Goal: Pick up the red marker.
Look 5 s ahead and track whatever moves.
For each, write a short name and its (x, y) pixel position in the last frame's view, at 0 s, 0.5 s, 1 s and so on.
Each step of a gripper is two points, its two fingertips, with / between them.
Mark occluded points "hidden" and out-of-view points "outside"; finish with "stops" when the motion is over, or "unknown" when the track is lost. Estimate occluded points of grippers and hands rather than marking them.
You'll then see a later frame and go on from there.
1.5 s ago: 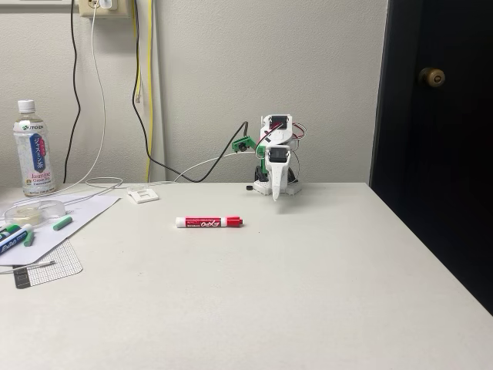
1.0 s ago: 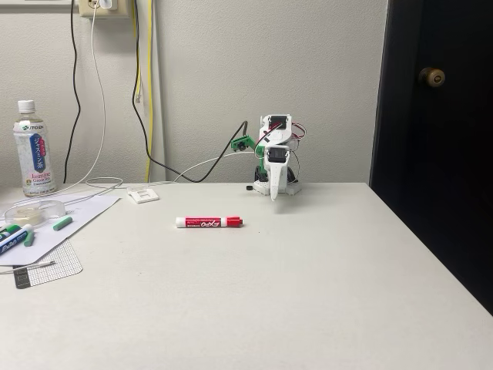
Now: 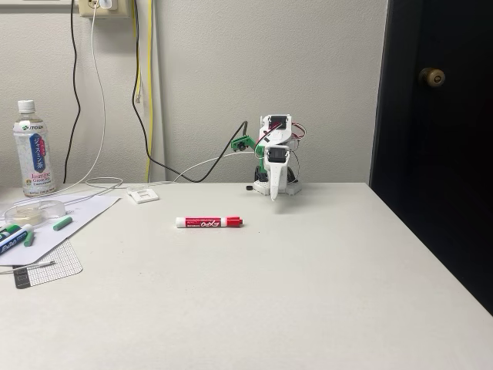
white robot gripper: (273, 200)/(273, 198) (273, 200)/(273, 198) (273, 200)/(273, 198) (273, 200)/(273, 198) (273, 200)/(273, 198) (270, 195)/(270, 193) (270, 187)/(271, 185) (270, 175)/(270, 173) (268, 149)/(269, 148) (267, 128)/(268, 126) (262, 119)/(264, 118)

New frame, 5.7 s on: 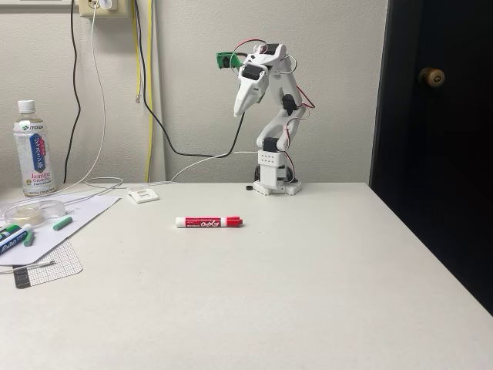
white robot gripper: (235, 116)/(236, 116) (227, 115)/(229, 115) (225, 114)/(226, 114) (245, 118)/(246, 118) (275, 120)/(275, 120) (303, 118)/(303, 118) (322, 118)/(320, 118) (324, 119)/(323, 119) (310, 120)/(309, 120) (280, 121)/(280, 120) (263, 123)/(264, 123)

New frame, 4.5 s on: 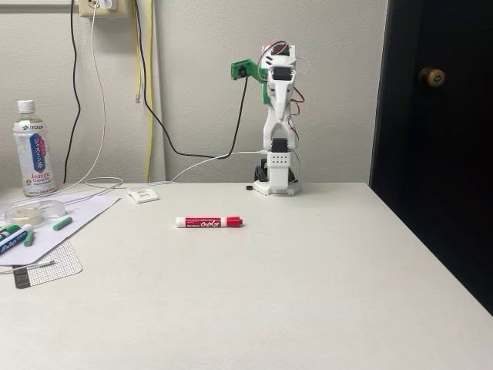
white robot gripper: (280, 121)/(280, 120) (263, 123)/(264, 123) (247, 126)/(248, 125) (234, 131)/(236, 131) (236, 148)/(239, 148) (236, 163)/(239, 163) (227, 175)/(231, 175) (219, 189)/(223, 188) (215, 202)/(222, 199) (211, 213)/(218, 211) (209, 227)/(216, 221)

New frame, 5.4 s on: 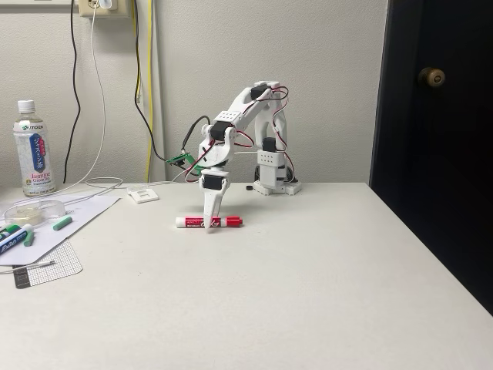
red Expo marker: (210, 222) (210, 221) (214, 211) (227, 183) (244, 159) (262, 146) (281, 132) (285, 131) (280, 138) (275, 145) (273, 149)
white robot gripper: (207, 233)/(215, 221) (210, 228)/(214, 221) (215, 216)/(219, 211) (229, 188)/(232, 184) (246, 163)/(248, 160) (265, 147)/(266, 147) (284, 132)/(283, 135) (288, 130)/(287, 134) (283, 136)/(283, 141) (278, 143)/(278, 148) (276, 146)/(276, 152)

